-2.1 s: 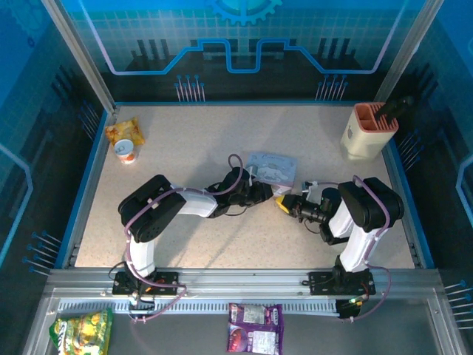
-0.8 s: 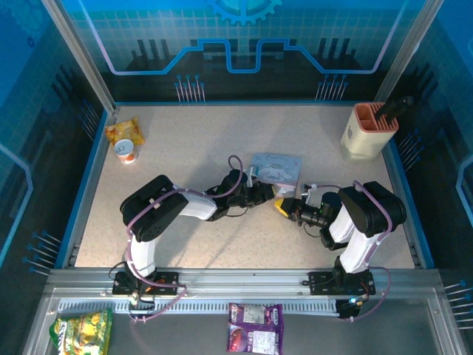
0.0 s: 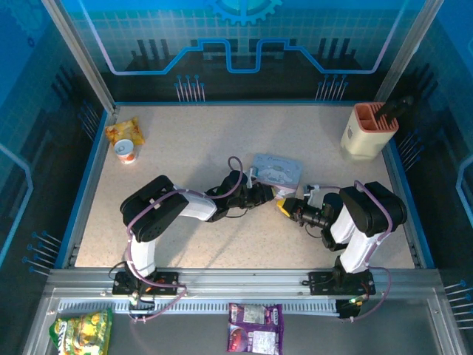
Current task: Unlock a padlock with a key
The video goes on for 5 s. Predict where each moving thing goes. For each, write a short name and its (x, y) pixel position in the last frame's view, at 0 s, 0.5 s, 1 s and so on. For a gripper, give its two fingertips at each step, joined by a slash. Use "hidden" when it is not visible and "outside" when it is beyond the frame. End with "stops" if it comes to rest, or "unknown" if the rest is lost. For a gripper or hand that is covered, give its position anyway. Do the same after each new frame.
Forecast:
light blue tin box: (276, 175) (275, 174) (276, 174) (277, 175) (275, 172) (276, 171) (276, 172) (267, 173) (260, 170) (254, 175) (251, 177)
small silver key: hidden hidden hidden (282, 205) (281, 204) (282, 201) (282, 200) (269, 200) hidden hidden hidden
robot's left gripper: (274, 193)/(276, 192) (274, 192)/(275, 191) (275, 193)/(277, 193) (276, 195)/(278, 194) (276, 192)/(278, 191) (279, 190)/(280, 188) (279, 191)/(280, 190) (266, 192)/(268, 191) (260, 188)/(261, 186) (253, 191)/(255, 190) (248, 196)/(250, 194)
robot's right gripper: (279, 201)/(279, 201) (279, 199)/(279, 199) (281, 199)/(281, 200) (283, 196)/(283, 196) (282, 195)/(282, 196) (283, 192)/(283, 192) (286, 189)/(288, 193) (286, 193)/(288, 196) (271, 195)/(277, 191) (257, 213)/(264, 205) (250, 205)/(255, 198)

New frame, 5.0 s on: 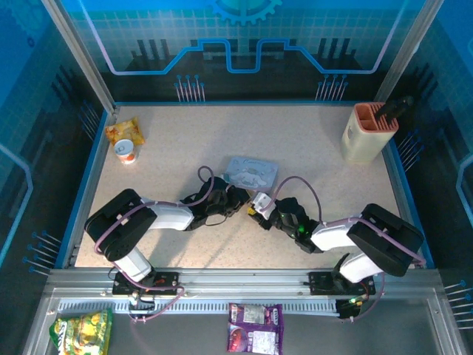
light blue tin box: (251, 177) (250, 177) (250, 177) (249, 176) (247, 174) (247, 172) (249, 171) (249, 171) (249, 171) (249, 167) (248, 164)
robot's left gripper: (248, 196)/(250, 194) (248, 196)/(250, 194) (247, 195)/(249, 193) (247, 194)/(248, 193) (242, 189)/(244, 188) (240, 191)/(244, 188) (238, 189)/(242, 185) (232, 187)/(238, 182) (218, 183)/(227, 177) (208, 174)/(223, 169) (206, 176)/(223, 171)
robot's right gripper: (250, 205)/(255, 198) (250, 203)/(255, 197) (250, 200)/(254, 196) (250, 199)/(252, 197) (244, 197)/(245, 197) (242, 199)/(243, 198) (243, 203)/(243, 203) (243, 203)/(245, 203) (247, 200)/(253, 201) (242, 192)/(254, 190) (260, 181)/(272, 182)

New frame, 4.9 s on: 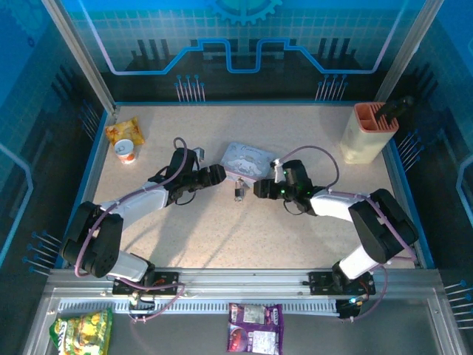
small black padlock: (239, 191) (239, 191) (239, 190) (239, 190) (241, 190) (242, 190) (250, 189) (260, 188) (267, 186) stops
robot's left gripper: (206, 176)/(223, 172) (211, 167)/(227, 162) (216, 161)/(232, 156) (219, 161)/(234, 156) (221, 163)/(236, 159) (222, 164)/(237, 159) (223, 164)/(238, 159) (229, 166)/(245, 162) (236, 174)/(252, 170) (237, 178)/(252, 173) (237, 178)/(253, 173)
robot's right gripper: (255, 183)/(267, 184) (247, 195)/(258, 194) (238, 191)/(250, 191) (237, 190)/(248, 190) (238, 190)/(242, 190) (241, 190)/(244, 190) (243, 192)/(245, 192) (259, 191)/(261, 191) (268, 187)/(269, 187) (266, 183)/(267, 184) (266, 183)/(267, 184)

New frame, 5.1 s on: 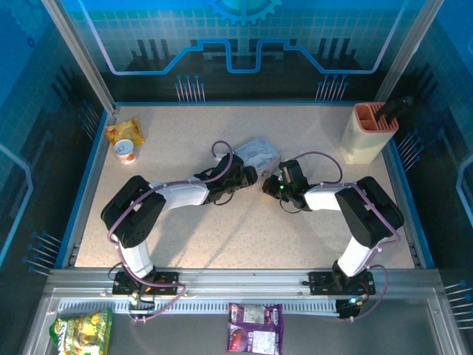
small black padlock: (268, 183) (268, 178) (271, 178) (272, 188) (274, 198) (273, 232) (274, 236) stops
small silver key: hidden hidden hidden hidden (275, 211) (276, 243) stops
robot's left gripper: (237, 178)/(253, 174) (234, 190)/(250, 186) (232, 192)/(248, 188) (217, 196)/(235, 193) (205, 192)/(224, 193) (194, 204)/(215, 206) (190, 205)/(212, 206) (189, 205)/(210, 206) (184, 203)/(206, 204) (154, 180)/(181, 174) (153, 164)/(182, 162)
robot's right gripper: (266, 183)/(267, 184) (266, 177)/(267, 178) (270, 175)/(271, 176) (273, 181)/(274, 181) (276, 200)/(277, 200) (275, 234)/(276, 234) (275, 238)/(277, 238) (277, 238)/(280, 238) (279, 228)/(289, 228) (296, 168)/(316, 169) (301, 169)/(329, 164)

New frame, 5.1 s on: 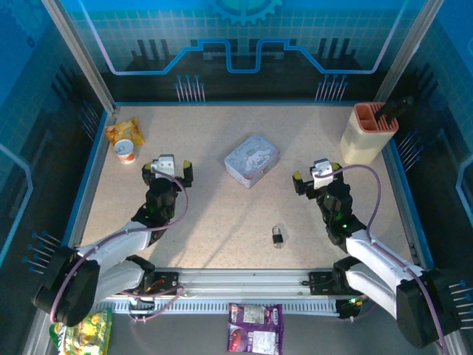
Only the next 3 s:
robot's right gripper: (302, 169)/(330, 164) (298, 179)/(324, 173) (300, 175)/(326, 170) (309, 161)/(335, 161) stops

